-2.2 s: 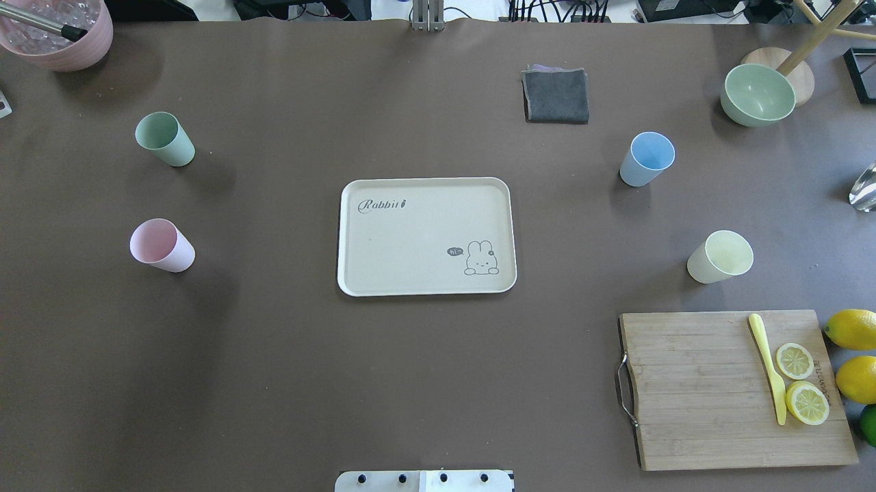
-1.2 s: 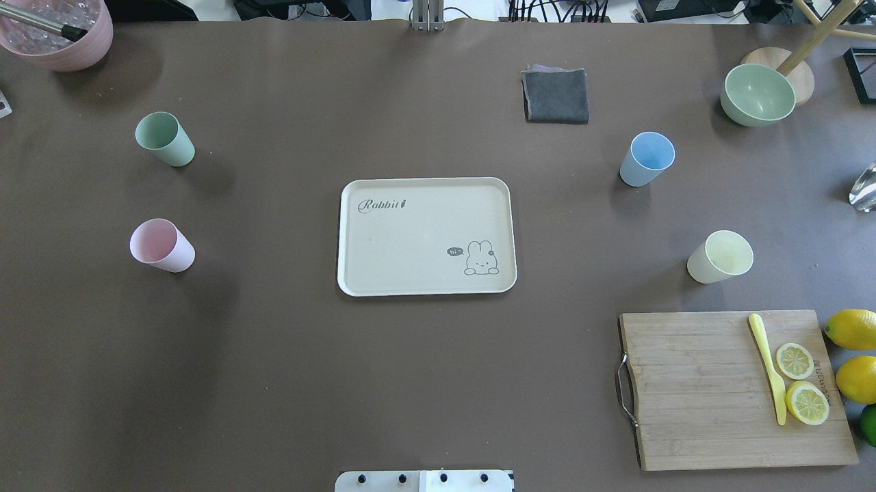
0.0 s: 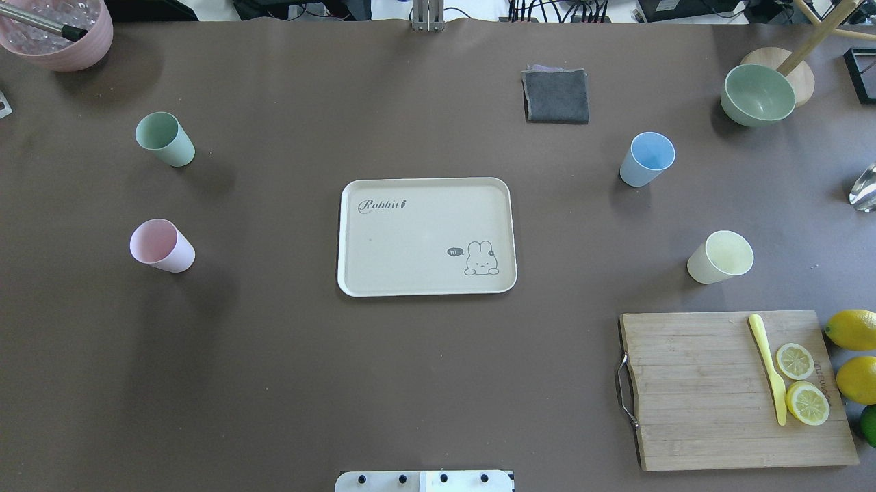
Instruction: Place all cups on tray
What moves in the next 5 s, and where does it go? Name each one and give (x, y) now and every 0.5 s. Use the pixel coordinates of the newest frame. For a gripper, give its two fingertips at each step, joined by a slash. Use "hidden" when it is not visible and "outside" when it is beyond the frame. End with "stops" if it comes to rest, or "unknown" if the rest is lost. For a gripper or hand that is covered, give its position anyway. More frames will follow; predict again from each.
green cup: (166, 139) (166, 139) (166, 139) (166, 139) (169, 141) (178, 143) (257, 151) (329, 161) (359, 187) (367, 191) (367, 191)
robot's left gripper: outside outside (46, 93)/(85, 102) (116, 115)/(147, 125) (136, 132)/(157, 139) (165, 125)/(166, 126) (236, 120)/(237, 120) (316, 166)/(317, 166) (342, 188)/(344, 188) (326, 167)/(356, 168) (257, 106)/(305, 104)
robot's right gripper: outside (802, 108)/(856, 104) (725, 129)/(780, 129) (715, 136)/(770, 136) (713, 139)/(768, 139) (713, 142)/(768, 141) (712, 146)/(766, 145) (695, 139)/(748, 138) (686, 117)/(738, 114) (677, 109)/(728, 107) (663, 136)/(712, 133)

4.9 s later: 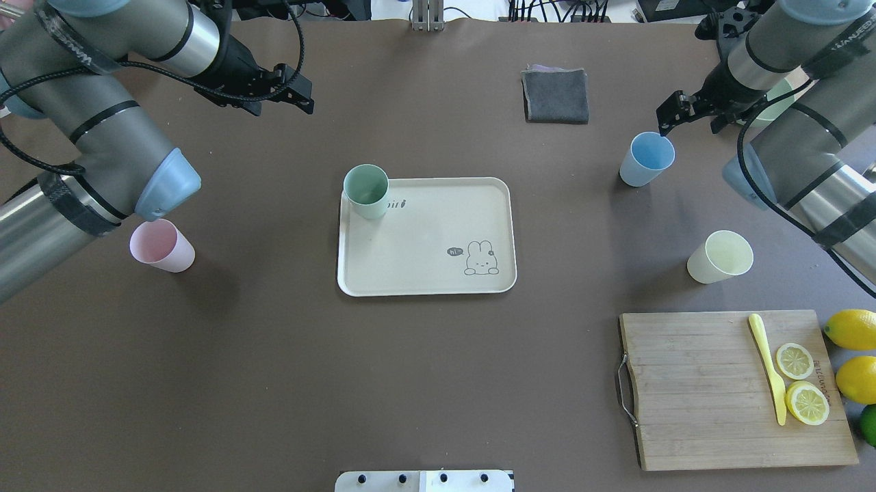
blue cup: (647, 159) (647, 158) (642, 155) (594, 132) (524, 147) (488, 177) (489, 184) stops
robot's left gripper: (264, 111)/(312, 109) (239, 92)/(287, 91) (215, 80)/(263, 81) (145, 81)/(192, 86) (82, 114)/(128, 124) (73, 115)/(119, 126) (64, 122)/(111, 133) (74, 161)/(122, 170) (97, 205)/(144, 214) (127, 242)/(157, 249) (155, 245)/(157, 246)
robot's right gripper: (665, 132)/(714, 129) (659, 156)/(702, 151) (661, 152)/(668, 152) (617, 126)/(619, 126) (540, 144)/(541, 144) (503, 179)/(507, 179) (486, 175)/(517, 180) (516, 128)/(571, 136) (605, 104)/(663, 106) (653, 103)/(711, 101) (690, 124)/(748, 117)

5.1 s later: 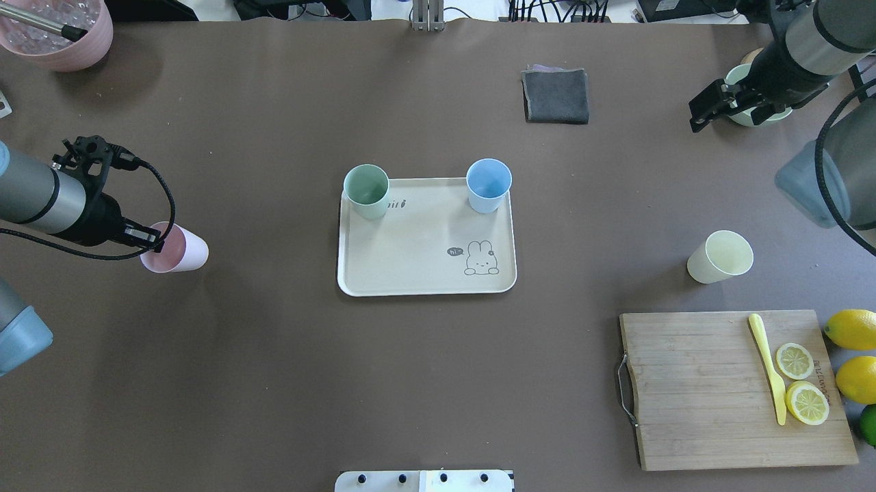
pink cup: (174, 247) (263, 231) (346, 252) (361, 253) stops
pale yellow cup: (720, 257) (720, 257) (720, 257) (720, 257) (720, 257) (720, 257) (720, 257) (682, 234) (611, 238) (536, 246) (494, 251)
robot's left gripper: (159, 243)/(160, 243) (246, 229)/(248, 229) (324, 250)/(326, 250) (338, 250)/(353, 252) (308, 204)/(363, 211) (279, 175)/(337, 184) (275, 173)/(333, 183) (267, 167)/(325, 177) (172, 138)/(226, 157) (110, 128)/(163, 150) (106, 129)/(158, 151)
robot's right gripper: (696, 129)/(753, 121) (738, 170)/(793, 161) (760, 194)/(814, 187) (779, 214)/(834, 208) (751, 228)/(806, 227) (736, 255)/(787, 253) (735, 265)/(758, 265) (709, 243)/(711, 243) (614, 219)/(616, 220) (532, 248)/(534, 248) (505, 251)/(518, 255)

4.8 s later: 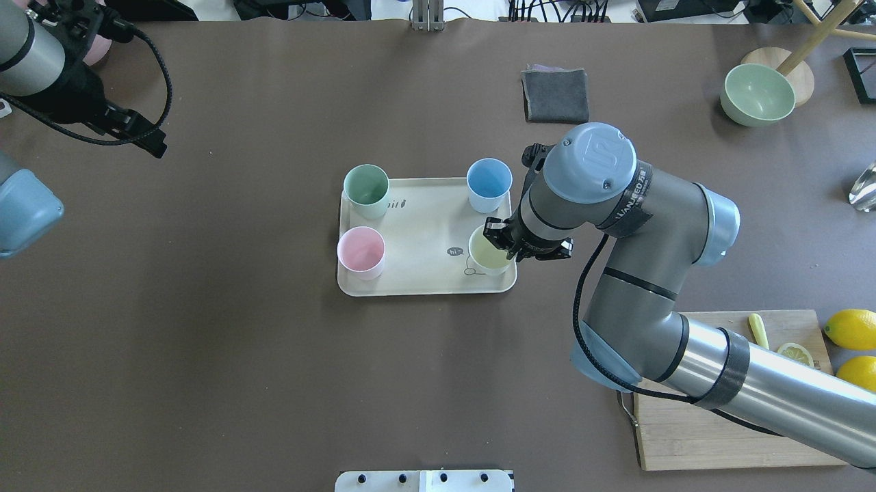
robot's left gripper: (107, 128)/(159, 150) (105, 128)/(157, 150) (47, 159)/(103, 176) outside outside outside outside outside outside stops
robot's right gripper: (513, 254)/(516, 254) (499, 229)/(539, 240) (561, 188)/(616, 197) (698, 163)/(755, 159) (850, 138)/outside outside outside stops

